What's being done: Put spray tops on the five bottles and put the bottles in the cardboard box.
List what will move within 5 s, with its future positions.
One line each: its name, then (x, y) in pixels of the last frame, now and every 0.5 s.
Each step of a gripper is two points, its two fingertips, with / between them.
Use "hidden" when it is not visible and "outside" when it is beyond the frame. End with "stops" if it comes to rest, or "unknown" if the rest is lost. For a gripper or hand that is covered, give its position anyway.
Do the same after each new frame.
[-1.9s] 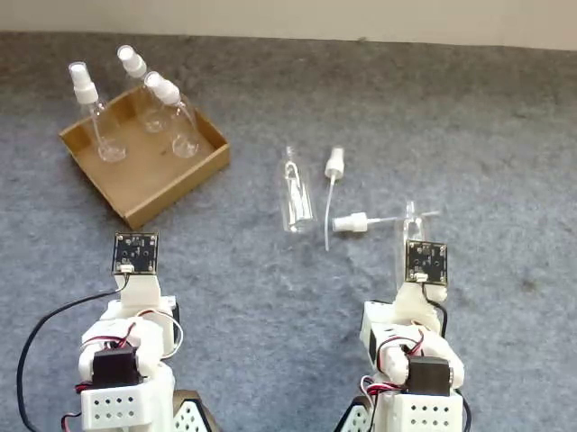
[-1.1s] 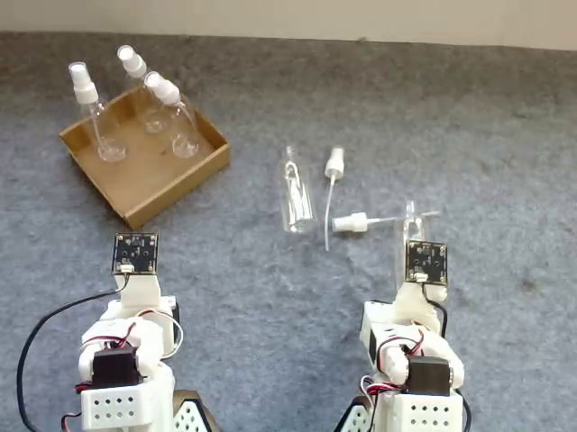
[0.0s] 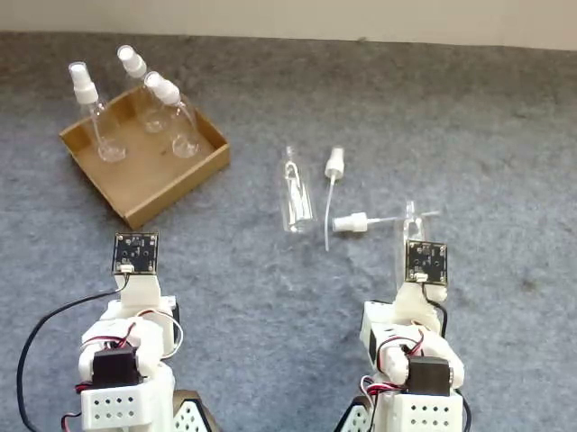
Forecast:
clear plastic bottle: (296, 192) (296, 192) (296, 192) (296, 192) (296, 192) (296, 192) (296, 192) (289, 192) (280, 192) (267, 190) (258, 177)
left gripper: (144, 273)/(151, 273) (147, 266)/(154, 267) (150, 259)/(157, 262) (153, 238)/(160, 241) (194, 229)/(206, 242) (238, 210)/(265, 227) (269, 183)/(316, 193) (270, 182)/(319, 190) (262, 188)/(307, 195) (254, 185)/(291, 196) (244, 167)/(289, 178)
right gripper: (406, 283)/(413, 284) (441, 301)/(448, 304) (477, 319)/(483, 323) (502, 355)/(506, 361) (508, 366)/(511, 373) stops

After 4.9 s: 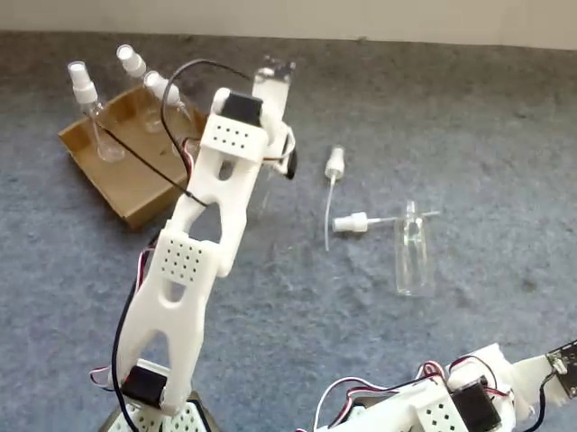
clear plastic bottle: (261, 177) (248, 176) (221, 199) (200, 256) (209, 260) (211, 253) (216, 247) stops
left gripper: (247, 168)/(291, 179) (233, 164)/(282, 175) (203, 181)/(257, 210) (184, 229)/(239, 259) (188, 235)/(250, 256) (188, 233)/(254, 247) (192, 229)/(258, 239) stops
right gripper: (508, 366)/(511, 373) (508, 366)/(511, 373) (508, 356)/(512, 362) (499, 327)/(506, 332) (480, 320)/(487, 321) (457, 309)/(464, 310) (446, 301)/(454, 301) (438, 278)/(446, 278) (422, 248)/(431, 247) (407, 207)/(428, 206) (362, 178)/(394, 175)

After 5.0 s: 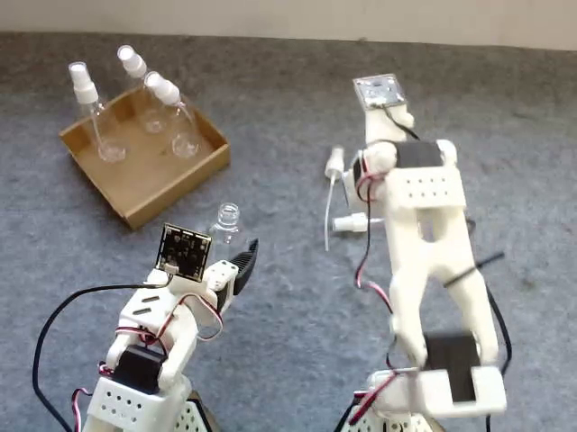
clear plastic bottle: (216, 247) (216, 247) (216, 247) (220, 250) (230, 260) (240, 269) (249, 276) (250, 278) (257, 285) (264, 292) (267, 295)
white spray top with tube: (333, 189) (333, 189) (332, 189) (331, 181) (334, 162) (343, 135) (373, 96) (391, 124) (386, 165) (381, 207) (372, 219)
left gripper: (192, 229)/(258, 239) (192, 229)/(258, 239) (192, 229)/(258, 239) (197, 232)/(262, 243) (209, 239)/(272, 256) (221, 246)/(282, 268) (228, 253)/(288, 277) (230, 254)/(290, 279) (240, 260)/(299, 288) (249, 265)/(308, 296) (253, 267)/(311, 300)
right gripper: (362, 178)/(394, 175) (336, 165)/(373, 169) (323, 163)/(353, 170) (322, 154)/(345, 159) (325, 132)/(347, 136) (335, 103)/(357, 106) (365, 58)/(391, 64) (378, 74)/(411, 82) (374, 118)/(407, 125) (370, 162)/(402, 167) (365, 175)/(396, 181)

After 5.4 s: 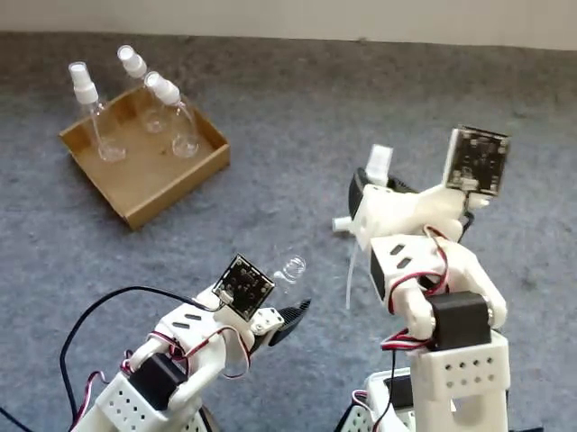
clear plastic bottle: (267, 295) (267, 295) (267, 295) (280, 311) (280, 311) (280, 311) (287, 302) (294, 292) (298, 282) (300, 275) (301, 276)
white spray top with tube: (364, 214) (358, 212) (356, 193) (353, 191) (363, 173) (362, 190) (351, 201) (340, 212) (335, 221) (335, 230) (334, 239)
left gripper: (253, 267)/(311, 300) (253, 267)/(311, 300) (253, 267)/(311, 300) (270, 283)/(325, 319) (270, 283)/(325, 319) (270, 283)/(325, 319) (277, 276)/(332, 309) (284, 269)/(339, 300) (287, 260)/(342, 290) (288, 251)/(342, 282) (290, 252)/(344, 284)
right gripper: (359, 169)/(389, 177) (353, 168)/(382, 177) (356, 150)/(384, 162) (358, 146)/(385, 159) (371, 129)/(398, 146) (370, 147)/(398, 163) (352, 160)/(380, 172) (335, 173)/(363, 182) (329, 187)/(357, 194) (330, 201)/(358, 207) (328, 216)/(359, 220)

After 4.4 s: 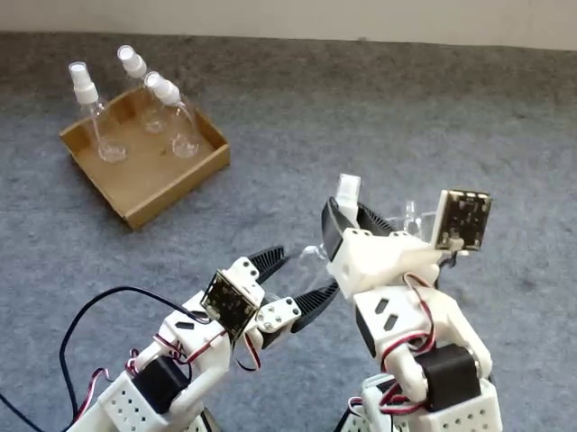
clear plastic bottle: (299, 274) (301, 276) (303, 277) (301, 274) (299, 268) (296, 263) (293, 256) (297, 262) (306, 276) (292, 259) (278, 242)
white spray top with tube: (335, 229) (334, 238) (333, 247) (333, 244) (327, 237) (322, 231) (317, 225) (322, 231) (333, 246) (312, 227) (292, 209)
left gripper: (288, 251)/(342, 282) (289, 252)/(343, 283) (291, 253)/(345, 285) (290, 251)/(343, 282) (287, 247)/(343, 272) (282, 242)/(341, 265) (278, 237)/(338, 258) (282, 242)/(342, 264) (292, 253)/(350, 281) (275, 238)/(336, 259) (257, 223)/(321, 237)
right gripper: (330, 198)/(358, 204) (328, 213)/(359, 217) (326, 228)/(360, 230) (324, 238)/(362, 234) (309, 252)/(347, 238) (324, 246)/(352, 234) (346, 235)/(362, 229) (371, 212)/(379, 211) (389, 183)/(396, 183) (371, 197)/(379, 196) (354, 210)/(361, 209)

